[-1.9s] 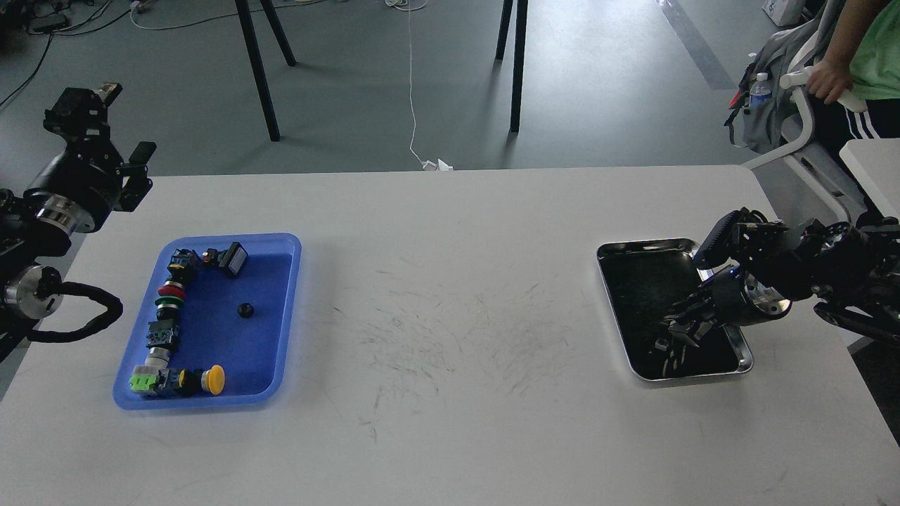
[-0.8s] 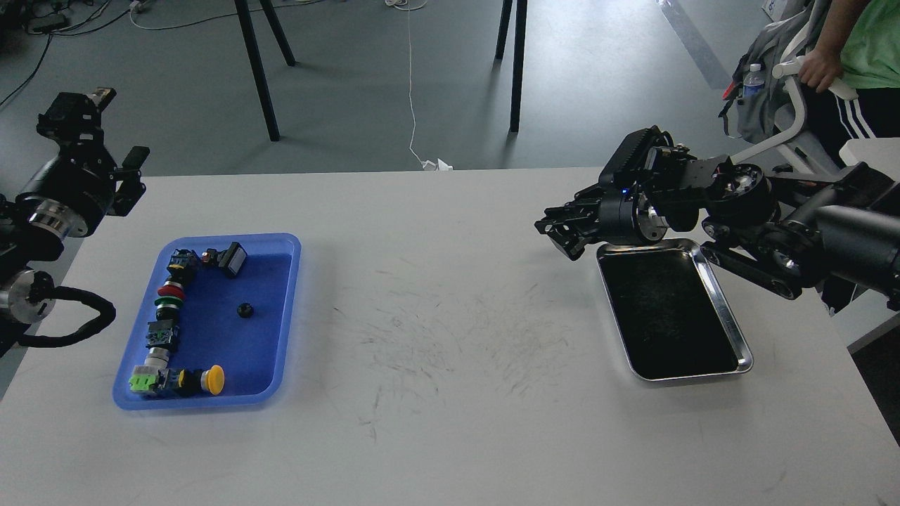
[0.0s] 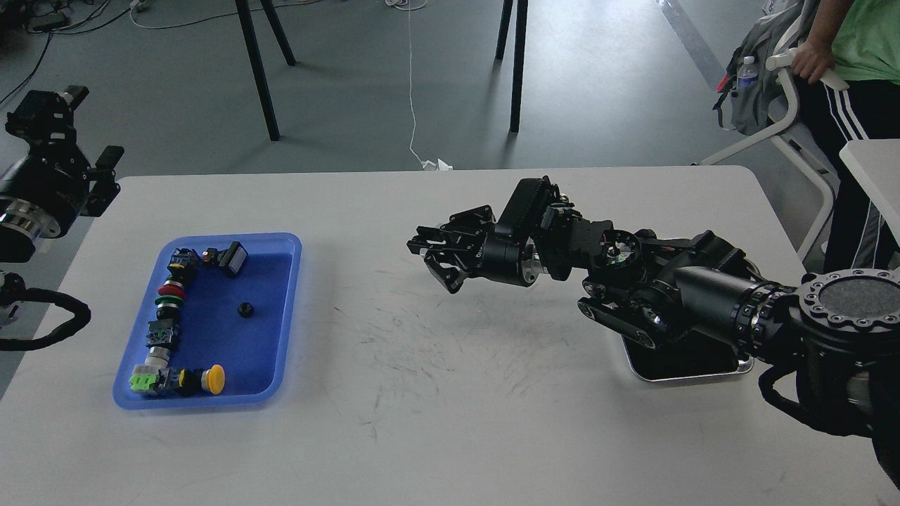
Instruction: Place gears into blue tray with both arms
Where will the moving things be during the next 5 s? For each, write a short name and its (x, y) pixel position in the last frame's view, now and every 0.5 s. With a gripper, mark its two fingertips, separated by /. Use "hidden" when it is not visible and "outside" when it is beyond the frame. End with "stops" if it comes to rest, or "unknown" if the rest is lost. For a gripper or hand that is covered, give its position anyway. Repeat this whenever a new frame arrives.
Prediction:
small black gear: (415, 245) (427, 278) (423, 287) (407, 282) stops
robot's left gripper: (75, 91)/(112, 145) (61, 82)/(99, 138) (53, 78)/(92, 135) (54, 74)/(100, 132) (40, 56)/(92, 112) (148, 95)/(168, 149) (227, 132)/(218, 170) (271, 155)/(256, 188) (306, 183)/(273, 183) (375, 223)/(342, 198) (448, 224)/(414, 196)
robot's right gripper: (419, 249)/(420, 248) (427, 280)/(427, 279) (419, 296)/(431, 275) (418, 299)/(436, 266) (411, 228)/(444, 201) (435, 114)/(473, 119) (551, 52)/(568, 91) (587, 73)/(601, 115) (592, 76)/(605, 118) (625, 69)/(633, 114) (654, 75)/(653, 122)

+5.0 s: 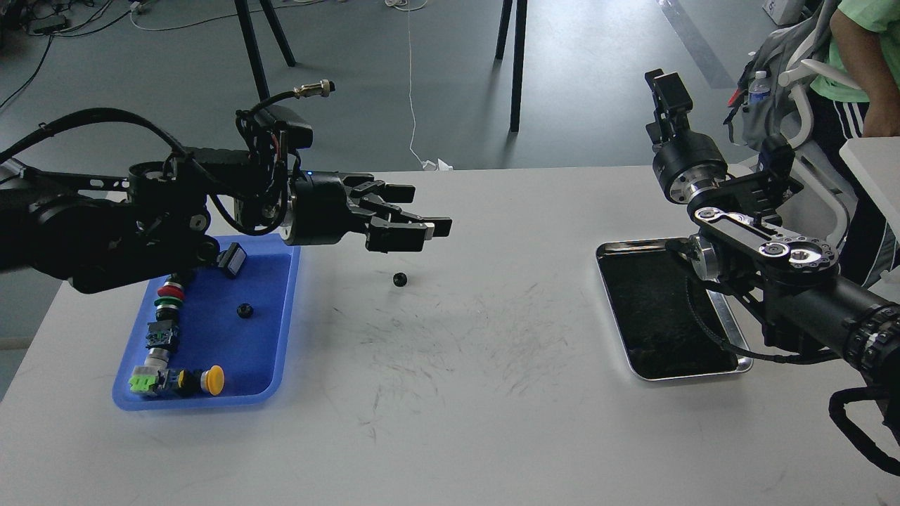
robot's left gripper: (449, 221)/(414, 195) (447, 195)/(411, 194) (447, 266)/(415, 237) (449, 273)/(422, 242) (444, 286)/(420, 258) (429, 297)/(404, 266) (421, 294)/(395, 264) (424, 290)/(402, 264) (418, 289)/(400, 269) (416, 288)/(402, 273) (409, 284)/(406, 280)
robot's right gripper: (654, 75)/(654, 122) (659, 79)/(657, 126) (686, 95)/(675, 146) stops

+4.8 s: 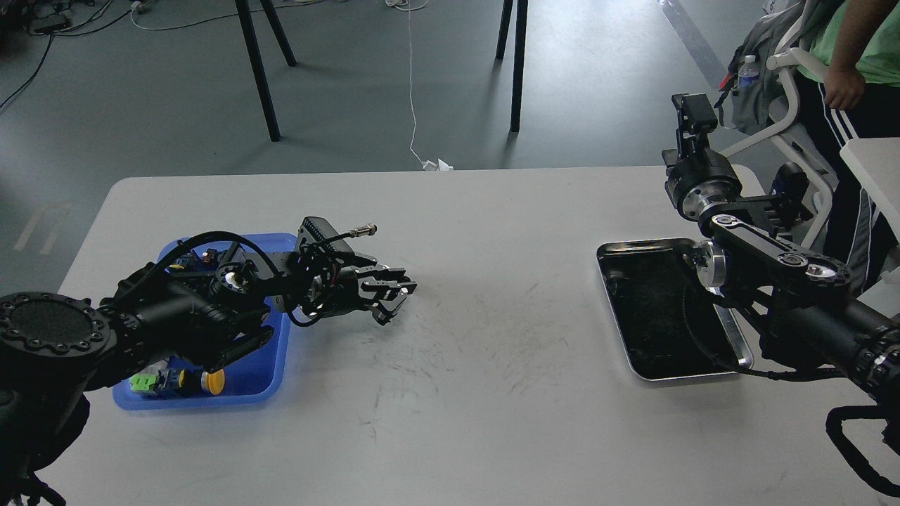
small black gear: (404, 280) (388, 256) (314, 230) hidden hidden hidden hidden hidden hidden (205, 335) (205, 336)
robot's left gripper: (411, 283)/(407, 280) (405, 276)/(403, 272) (331, 227)/(328, 224) (208, 255)/(203, 252) (203, 256)/(197, 253) (197, 280)/(191, 277) (228, 313)/(222, 309) (219, 317)/(210, 311) (213, 325)/(199, 317) (218, 324)/(194, 310) (193, 184)/(152, 192)

